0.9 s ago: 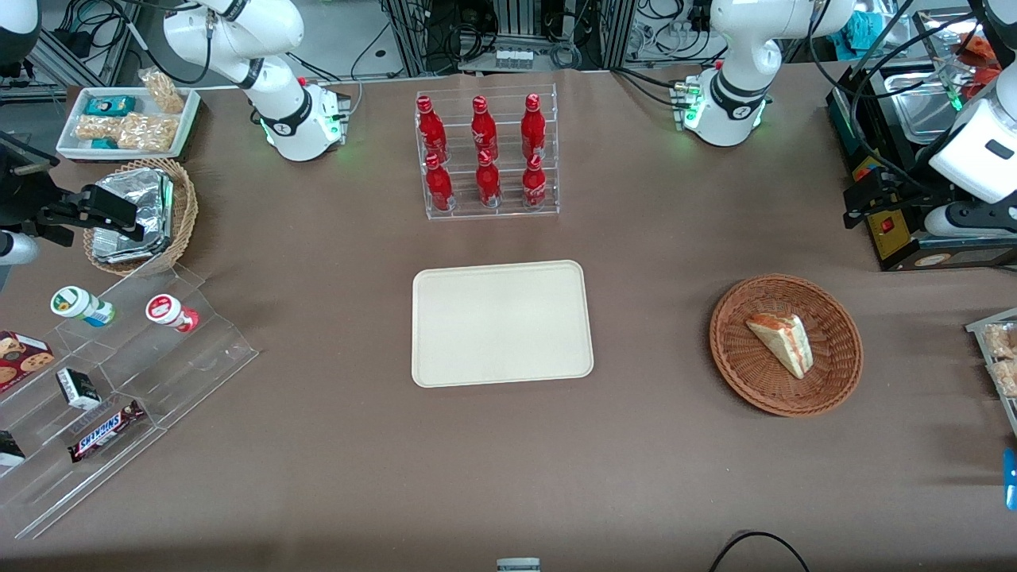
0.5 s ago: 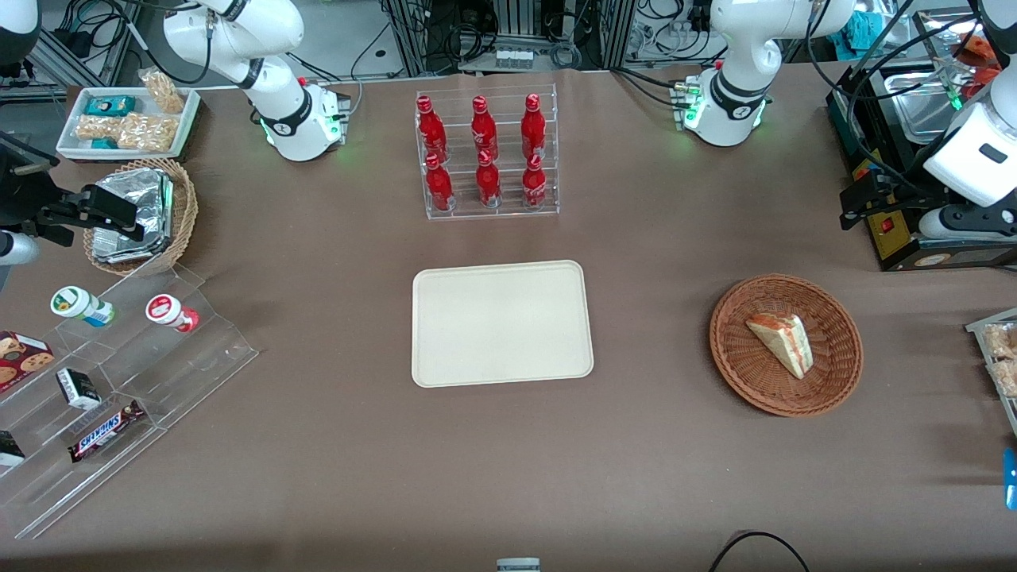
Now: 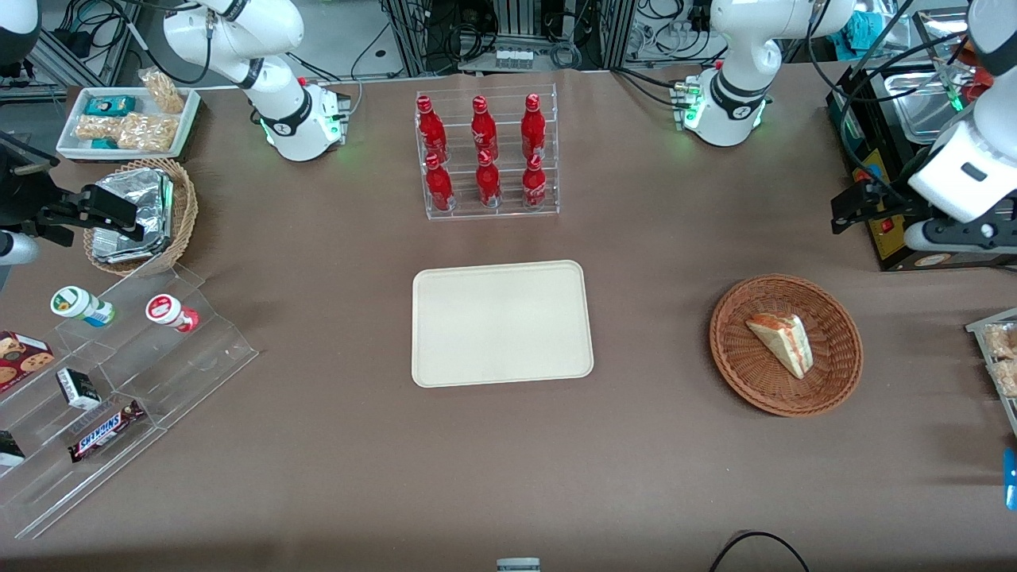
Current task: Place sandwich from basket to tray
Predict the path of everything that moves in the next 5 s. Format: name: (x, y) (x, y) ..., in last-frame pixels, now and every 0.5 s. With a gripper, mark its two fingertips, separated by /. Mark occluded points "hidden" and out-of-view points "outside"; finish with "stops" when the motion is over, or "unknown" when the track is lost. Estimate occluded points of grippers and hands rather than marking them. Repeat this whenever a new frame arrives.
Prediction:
triangular sandwich: (783, 342) (783, 342) (783, 342) (783, 342) (749, 341) (694, 341) (640, 340) (553, 330) (504, 327) stops
gripper: (836, 228)/(901, 230) (794, 285)/(848, 286) (778, 313)/(823, 305) (779, 346)/(803, 315) (773, 336)/(785, 319) (764, 316)/(770, 312) (638, 313)/(645, 312) (536, 305)/(542, 304) (499, 307)/(505, 306) (481, 309)/(507, 304) (529, 298)/(574, 285)

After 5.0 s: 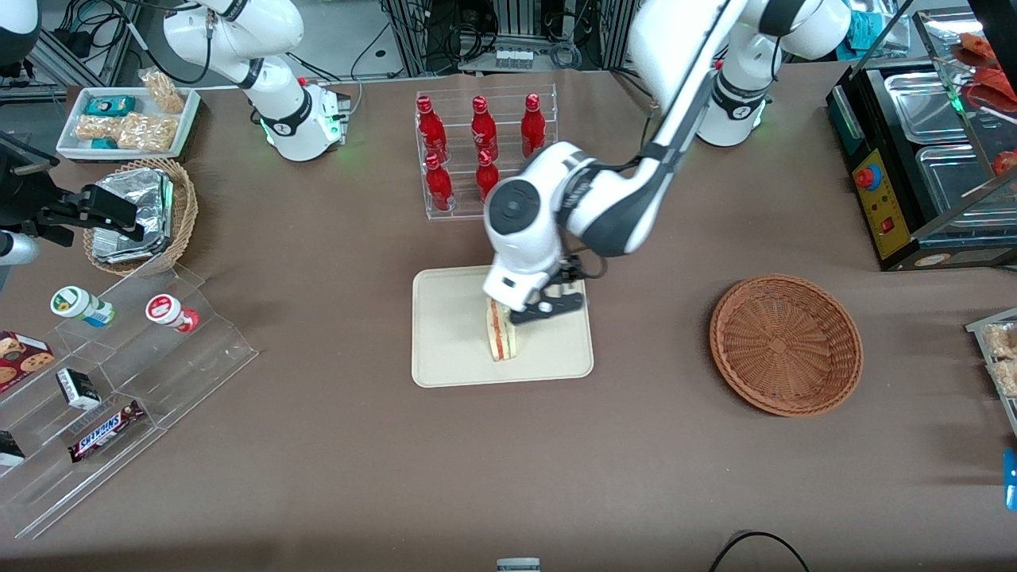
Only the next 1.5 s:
gripper: (522, 297)/(567, 285) (626, 309)/(675, 298) (708, 274)/(762, 267) (768, 236)/(826, 238)

